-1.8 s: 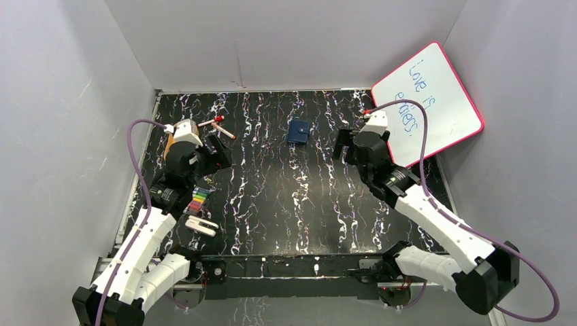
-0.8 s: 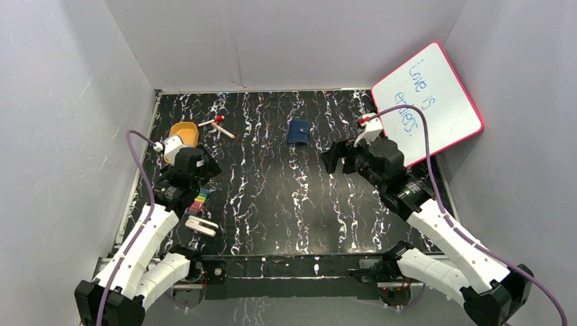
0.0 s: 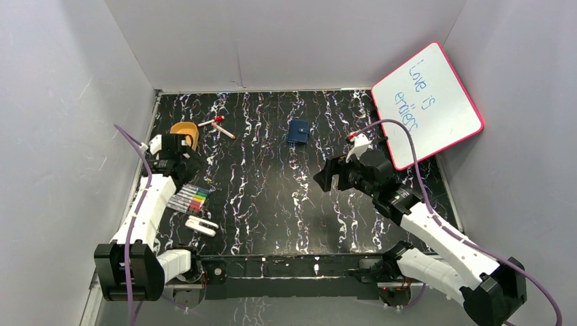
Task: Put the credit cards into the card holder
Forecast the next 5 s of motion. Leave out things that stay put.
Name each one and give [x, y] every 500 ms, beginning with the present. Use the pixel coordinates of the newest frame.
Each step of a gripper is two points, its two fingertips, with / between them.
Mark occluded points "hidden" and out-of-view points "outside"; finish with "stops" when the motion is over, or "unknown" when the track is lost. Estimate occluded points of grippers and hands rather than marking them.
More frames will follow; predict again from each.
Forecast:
blue card holder: [298, 131] [298, 131] [298, 131] [299, 132] [303, 143] [308, 153] [308, 183] [303, 210] stops
robot's left gripper: [182, 184]/[199, 166] [202, 173]/[219, 158] [206, 179]/[225, 167] [205, 179]/[224, 167] [205, 179]/[225, 167] [205, 179]/[225, 167] [204, 178]/[223, 166] [196, 179]/[216, 166] [183, 167]/[204, 153] [181, 148]/[200, 138] [185, 151]/[199, 145]
robot's right gripper: [315, 176]/[335, 170] [306, 151]/[324, 154] [306, 131]/[317, 136] [305, 135]/[313, 139] [305, 137]/[308, 139] [308, 146]/[308, 146] [317, 185]/[317, 185] [315, 217]/[315, 217] [310, 217]/[323, 218] [309, 205]/[321, 203] [313, 202]/[325, 198]

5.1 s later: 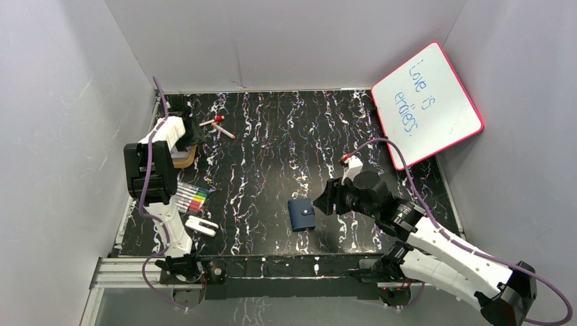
orange oval tray: [184, 147] [186, 152] [188, 155] [225, 148] [268, 152] [289, 154] stops
grey credit cards: [181, 153] [184, 158] [187, 161] hidden hidden hidden hidden [282, 156] stops
robot's left gripper: [186, 150]/[198, 145] [192, 150]/[194, 149] [197, 152]/[199, 151] [234, 148]/[236, 149] [277, 157]/[278, 159] [289, 165]/[289, 166] [291, 163]/[293, 169] [275, 117]/[295, 137] [248, 185]/[269, 184] [263, 207]/[283, 201] [282, 207]/[290, 204]
robot's right gripper: [314, 202]/[326, 198] [314, 201]/[326, 197] [317, 201]/[330, 197] [323, 196]/[336, 192] [335, 198]/[349, 194] [339, 198]/[352, 194] [339, 198]/[353, 194] [334, 197]/[349, 193] [319, 203]/[332, 200] [304, 215]/[315, 212] [300, 210]/[310, 208]

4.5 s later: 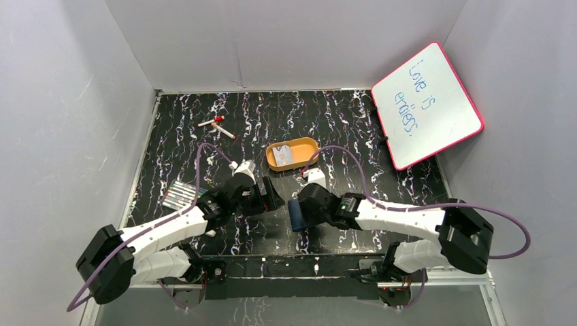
robot's left gripper: [263, 207]/[284, 202] [282, 207]/[290, 204] [284, 211]/[289, 209] [287, 211]/[292, 209] [294, 210]/[298, 208] [299, 211]/[300, 210] [298, 210]/[299, 210] [296, 209]/[300, 207] [287, 211]/[294, 208] stops
robot's right gripper: [303, 216]/[315, 212] [300, 210]/[310, 208] [302, 211]/[309, 209] [304, 209]/[304, 209] [305, 209]/[305, 209] [307, 210]/[307, 210] [320, 211]/[320, 211] [333, 221]/[333, 221] [320, 218]/[336, 220] [317, 214]/[328, 216] [324, 219]/[329, 220]

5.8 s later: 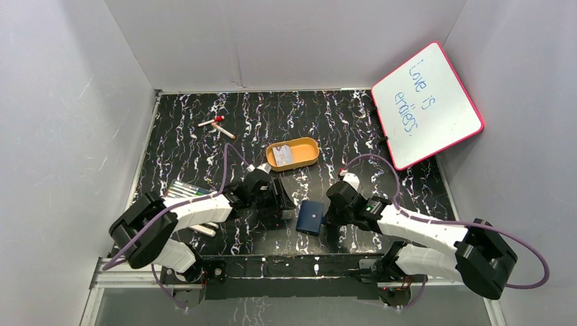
blue card holder: [310, 217] [307, 217] [303, 217] [301, 217] [302, 215] [298, 215] [294, 216] [293, 218] [289, 218] stops
robot's left gripper: [283, 211]/[295, 207] [282, 210]/[299, 206] [291, 209]/[309, 209] [292, 214]/[304, 215] [297, 212]/[300, 212] [288, 209]/[289, 209] [254, 219]/[270, 217] [271, 202]/[288, 200] [281, 215]/[297, 213] [280, 215]/[297, 214] [281, 214]/[291, 214]
robot's right gripper: [327, 217]/[327, 217] [319, 212]/[319, 212] [314, 211]/[314, 211] [313, 209]/[313, 209] [314, 208]/[314, 208] [319, 211]/[319, 211] [318, 211]/[318, 211] [315, 210]/[315, 210] [311, 209]/[311, 209] [306, 208]/[306, 208] [306, 208]/[306, 208]

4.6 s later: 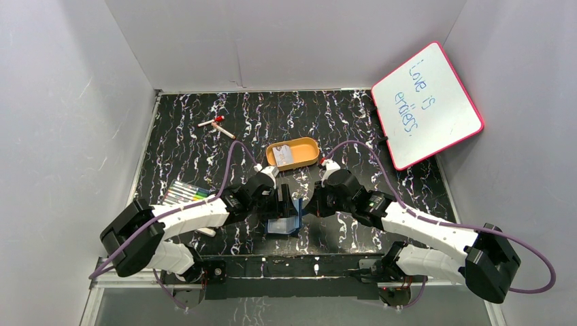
robot's left gripper: [280, 215]/[297, 214] [280, 215]/[291, 214] [279, 215]/[289, 214] [281, 213]/[291, 212] [282, 212]/[293, 212] [283, 212]/[293, 212] [283, 212]/[293, 212] [283, 212]/[294, 212] [283, 212]/[294, 212] [269, 208]/[286, 207] [286, 207]/[294, 207]
robot's right gripper: [306, 208]/[306, 208] [307, 207]/[307, 207] [310, 209]/[320, 207] [297, 212]/[305, 209] [284, 220]/[292, 214] [287, 229]/[295, 224] [290, 225]/[300, 221] [290, 224]/[299, 222] [291, 222]/[292, 222] [297, 221]/[297, 221] [301, 222]/[301, 222]

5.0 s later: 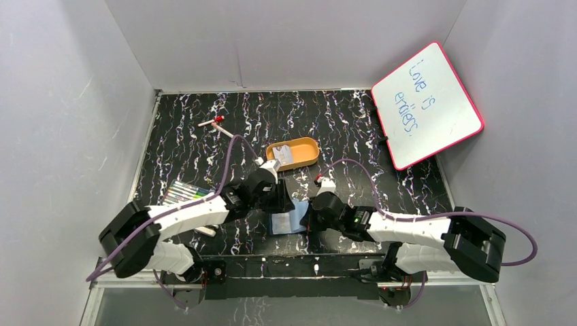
robot's left gripper: [286, 207]/[294, 207] [290, 214]/[293, 214] [289, 217]/[291, 217] [290, 216]/[292, 216] [291, 215]/[292, 215] [288, 214]/[290, 214] [283, 214]/[284, 214] [287, 212]/[289, 212] [283, 209]/[285, 209] [269, 219]/[271, 218] [276, 217]/[278, 217]
robot's right gripper: [301, 222]/[301, 222] [306, 224]/[307, 224] [300, 215]/[305, 215] [304, 216]/[309, 217] [308, 221]/[314, 222] [315, 221]/[323, 221] [302, 214]/[311, 214] [298, 219]/[306, 219] [299, 214]/[307, 215] [305, 221]/[315, 222] [303, 229]/[310, 229]

